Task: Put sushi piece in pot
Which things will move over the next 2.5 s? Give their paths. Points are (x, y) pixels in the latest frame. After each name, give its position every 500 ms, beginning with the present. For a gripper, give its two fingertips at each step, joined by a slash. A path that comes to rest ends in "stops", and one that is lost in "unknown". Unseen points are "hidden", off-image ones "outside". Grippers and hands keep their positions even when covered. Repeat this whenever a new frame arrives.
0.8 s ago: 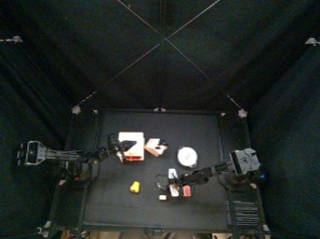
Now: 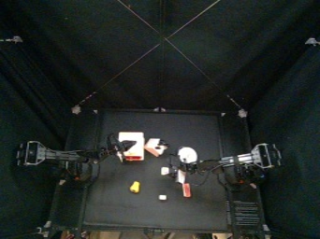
white sushi piece: (165, 171) (178, 162) (184, 159) (186, 158) stops
robot's right gripper: (166, 175)/(167, 167) (180, 166)/(181, 159) (185, 163)/(187, 156) (186, 161)/(190, 154) stops

